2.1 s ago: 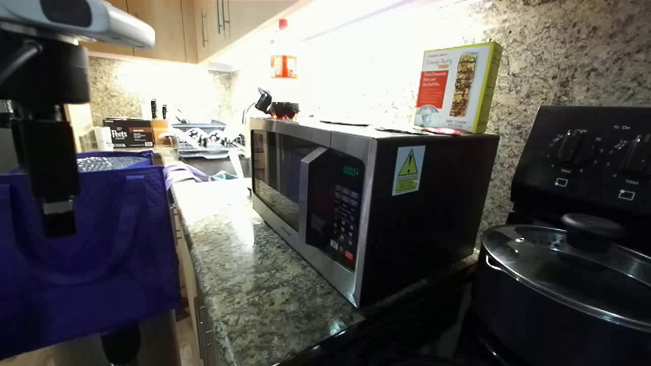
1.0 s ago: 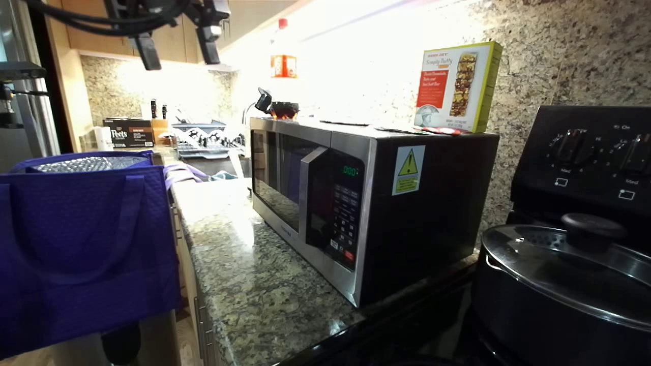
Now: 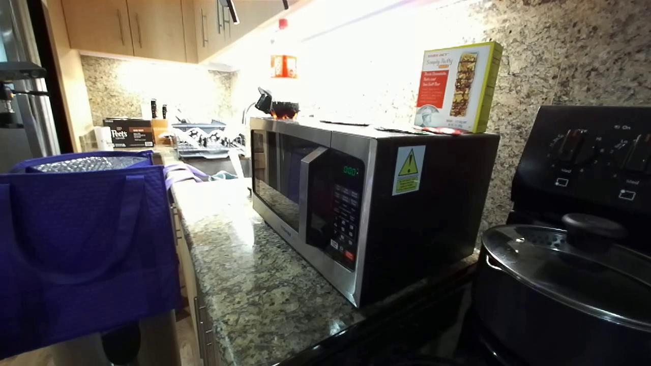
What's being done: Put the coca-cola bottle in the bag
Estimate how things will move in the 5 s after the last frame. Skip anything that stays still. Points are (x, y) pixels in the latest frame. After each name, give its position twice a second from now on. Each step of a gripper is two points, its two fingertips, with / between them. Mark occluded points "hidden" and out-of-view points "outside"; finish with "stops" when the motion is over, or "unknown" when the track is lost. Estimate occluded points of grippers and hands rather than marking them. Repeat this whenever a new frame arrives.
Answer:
robot gripper: (236, 22)/(287, 8) (251, 24)/(298, 7) (259, 31)/(301, 14) (264, 40)/(303, 23) (270, 49)/(304, 31) (274, 52)/(306, 36) (272, 50)/(305, 33) (268, 40)/(299, 24) (269, 31)/(296, 19) (271, 36)/(296, 26) (270, 44)/(295, 34)

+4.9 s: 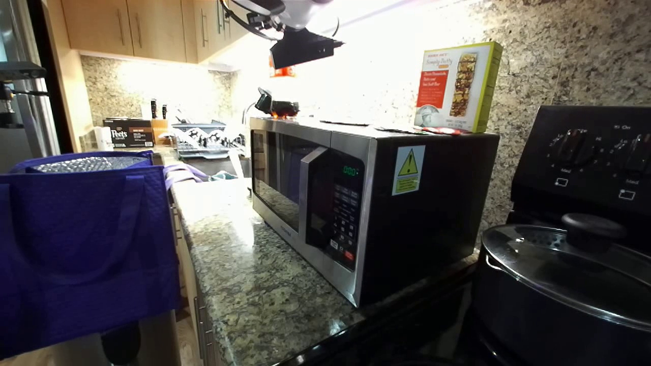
robot gripper: (271, 44)/(295, 34) (269, 45)/(293, 35) (272, 46)/(297, 37) (270, 46)/(299, 41) (269, 47)/(300, 45) (272, 42)/(304, 43) (272, 40)/(303, 41) (269, 37)/(301, 38) (267, 33)/(299, 35) stops

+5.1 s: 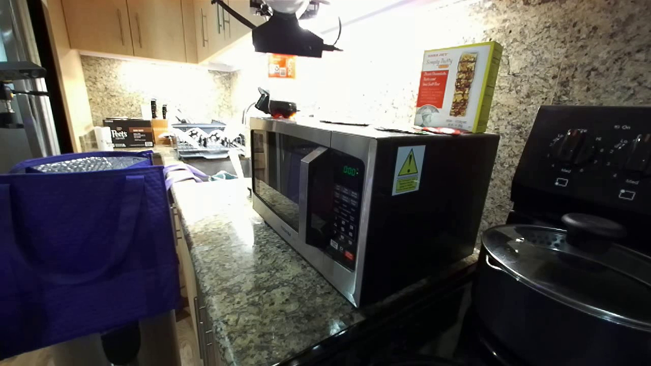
Coca-Cola bottle: (282, 74) (282, 74) (283, 74) (283, 73) (269, 57) (216, 63) (159, 82) (138, 93) (122, 106) (98, 132) (92, 176)
robot gripper: (263, 33)/(296, 39) (267, 34)/(293, 41) (276, 39)/(291, 42) (277, 39)/(291, 42) (260, 23)/(274, 26) (204, 30)/(219, 33) (147, 49)/(163, 51) (125, 59)/(142, 61) (109, 71)/(126, 73) (86, 96)/(103, 98) (81, 139)/(98, 140)

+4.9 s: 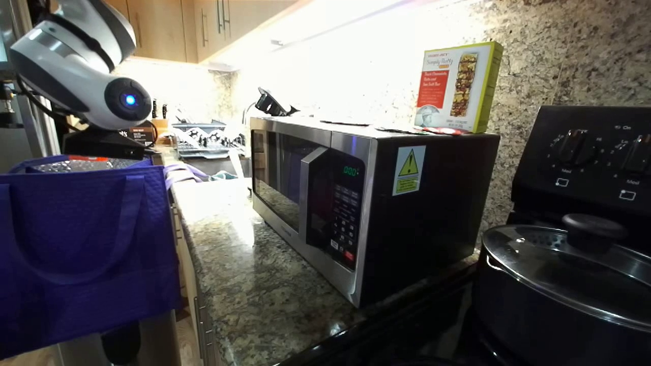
Coca-Cola bottle: (92, 169) (96, 206) (101, 217) hidden hidden hidden hidden hidden hidden hidden hidden
robot gripper: (80, 131)/(98, 133) (85, 171)/(103, 170) (93, 180)/(110, 179) (96, 183)/(126, 179) (98, 184)/(144, 177) (92, 157)/(139, 150) (88, 115)/(141, 109) (104, 66)/(164, 64) (122, 42)/(186, 38) (110, 36)/(172, 30) (97, 29)/(158, 23)

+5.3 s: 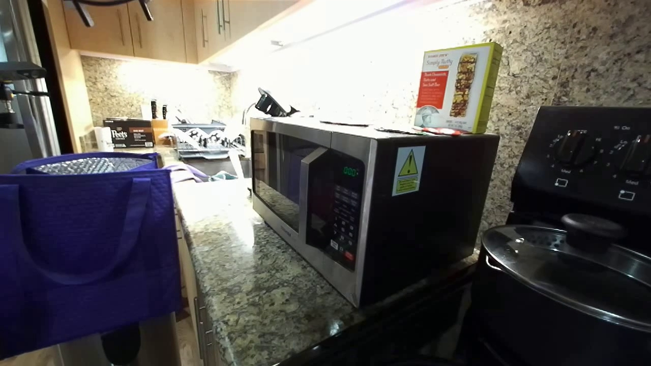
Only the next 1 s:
robot gripper: (91, 25)/(151, 19) (104, 31)/(161, 23) (132, 62)/(179, 55)

